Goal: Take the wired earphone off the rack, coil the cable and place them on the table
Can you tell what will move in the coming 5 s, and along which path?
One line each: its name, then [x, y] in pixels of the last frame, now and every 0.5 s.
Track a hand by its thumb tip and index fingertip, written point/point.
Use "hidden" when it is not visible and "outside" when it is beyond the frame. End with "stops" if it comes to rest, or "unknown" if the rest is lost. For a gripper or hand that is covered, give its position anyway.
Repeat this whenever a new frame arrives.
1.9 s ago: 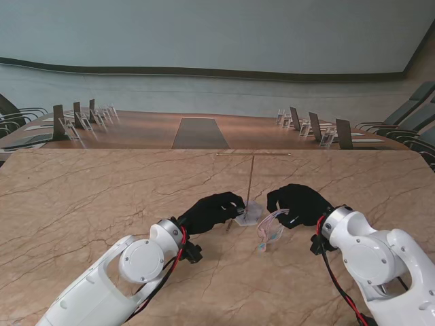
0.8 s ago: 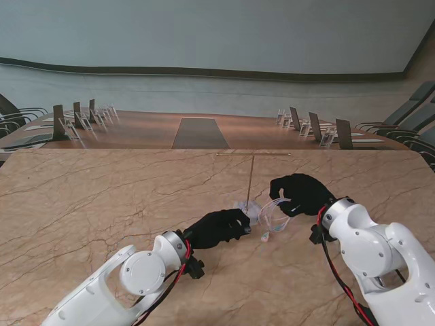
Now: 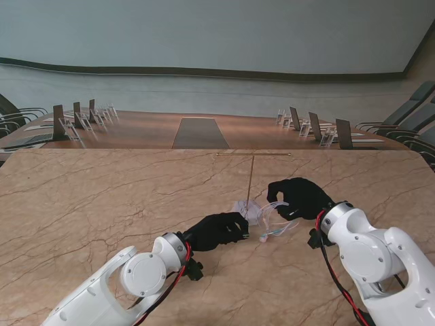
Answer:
white wired earphone: [277, 221] [274, 224] [272, 220] [270, 220] [266, 219] [266, 219] [266, 219] [269, 217] [271, 215] [270, 215] [268, 217]
left hand: [247, 236]/[247, 232] [252, 244]/[253, 239] [258, 249]/[263, 240] [261, 244]/[270, 232] [263, 242]/[271, 228] [261, 239]/[267, 224] [260, 239]/[266, 224] [258, 241]/[259, 229] [259, 251]/[257, 244] stops

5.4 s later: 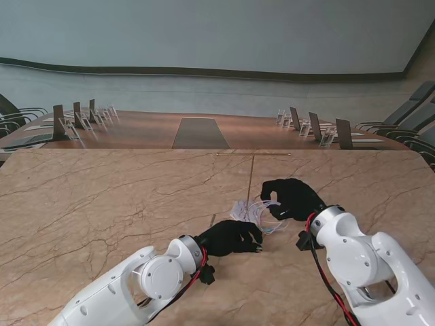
white wired earphone: [266, 219] [266, 219] [264, 221] [262, 222] [261, 221] [262, 221] [263, 222] [262, 218] [269, 218] [274, 222] [272, 245]
left hand: [261, 249]/[261, 242] [260, 247]/[260, 242] [258, 244]/[258, 240] [261, 241]/[261, 235] [263, 238]/[262, 232] [262, 238]/[261, 233] [259, 239]/[257, 232] [252, 240]/[251, 232] [242, 238]/[239, 231] [233, 236]/[229, 229] [227, 235]/[223, 228]
right hand: [270, 206]/[264, 200] [268, 207]/[263, 201] [266, 208]/[261, 202] [263, 210]/[258, 203] [261, 209]/[256, 202] [262, 209]/[258, 201] [263, 209]/[258, 201] [266, 204]/[261, 198] [272, 206]/[268, 199] [276, 210]/[272, 204] [268, 233]/[266, 228]

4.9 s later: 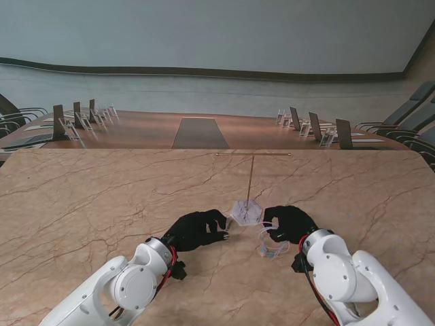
white wired earphone: [273, 242] [268, 257] [265, 263] [266, 263] [268, 262] [272, 259] [273, 257] [273, 259] [273, 259] [274, 260] [276, 266]
right hand: [268, 230]/[266, 225] [264, 247]/[262, 242] [261, 260]/[259, 249] [264, 263]/[261, 249] [264, 262]/[262, 237] [267, 256]/[268, 219] [274, 249]/[276, 211] [273, 257]/[275, 219] [281, 255]/[284, 217] [289, 260]/[289, 221] [296, 253]/[295, 215]

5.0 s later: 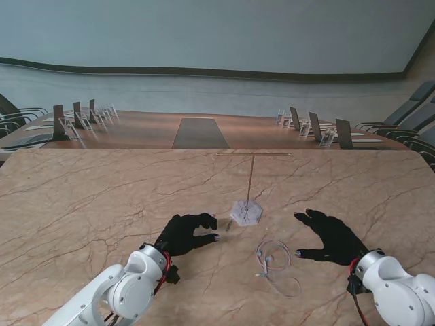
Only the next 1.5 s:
left hand: [220, 238]/[215, 229] [215, 241]/[213, 227] [212, 248]/[210, 230] [209, 253]/[206, 233]
right hand: [296, 253]/[295, 215] [291, 259]/[291, 222] [289, 263]/[289, 229] [286, 267]/[288, 231]

